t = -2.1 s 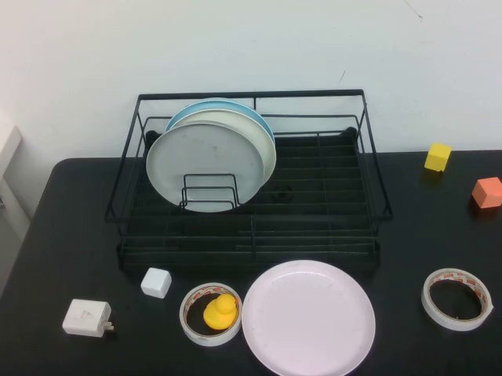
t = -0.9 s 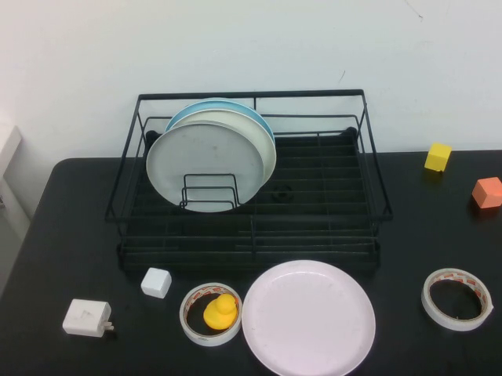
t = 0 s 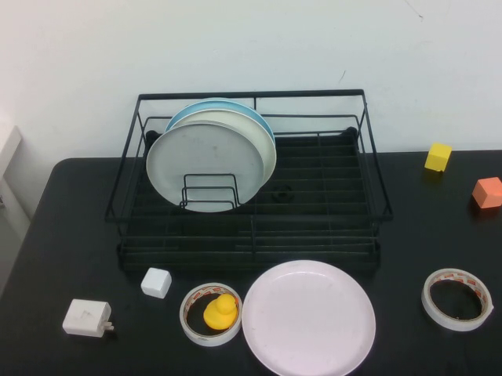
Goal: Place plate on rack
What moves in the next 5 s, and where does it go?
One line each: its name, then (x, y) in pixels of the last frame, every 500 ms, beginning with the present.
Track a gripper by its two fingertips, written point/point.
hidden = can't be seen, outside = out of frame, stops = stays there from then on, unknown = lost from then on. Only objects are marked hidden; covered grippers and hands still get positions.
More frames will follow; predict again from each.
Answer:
pink plate: (308, 319) (308, 319) (308, 319) (308, 319) (308, 319) (308, 319) (308, 319) (300, 321) (272, 328) (244, 335) (218, 332)
robot's left gripper: outside outside outside outside outside (87, 356)/(87, 356) (105, 354)/(105, 354) (108, 352)/(108, 352) (108, 352)/(108, 352) outside/(127, 346) (107, 369)/(139, 347)
robot's right gripper: outside outside outside outside (427, 327)/(427, 327) (381, 300)/(381, 300) (364, 320)/(385, 315) (345, 318)/(360, 318) (350, 314)/(351, 314) (325, 278)/(326, 278) (258, 272)/(258, 272)

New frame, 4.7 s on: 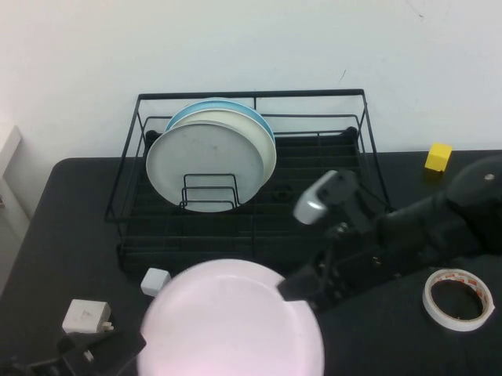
pink plate: (231, 338) (207, 326) (183, 313) (149, 244) (173, 105) (214, 133) (209, 160) (203, 178) stops
robot's left gripper: (109, 374)/(135, 343) (109, 368)/(140, 351) (119, 352)/(126, 350) (85, 256)/(93, 258) (114, 82)/(123, 88) (192, 98)/(196, 106) (191, 131)/(194, 138) (189, 141)/(191, 148) (147, 99)/(177, 139) (153, 61)/(156, 62) outside
robot's right gripper: (284, 292)/(284, 292) (250, 271)/(250, 270) (231, 255)/(238, 249) (283, 148)/(286, 146) (405, 207)/(405, 206) (493, 324)/(493, 323) outside outside outside outside outside

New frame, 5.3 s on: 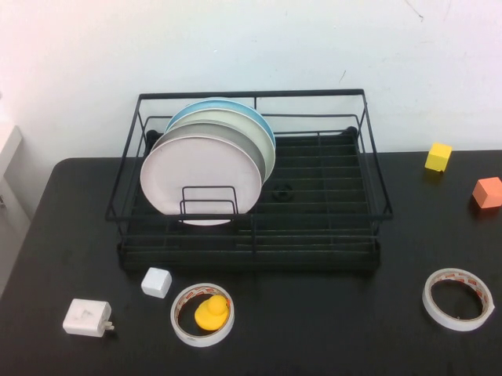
robot's left gripper: outside (25, 216)/(26, 217) (82, 313)/(82, 313) (83, 313)/(83, 313) outside outside outside stops

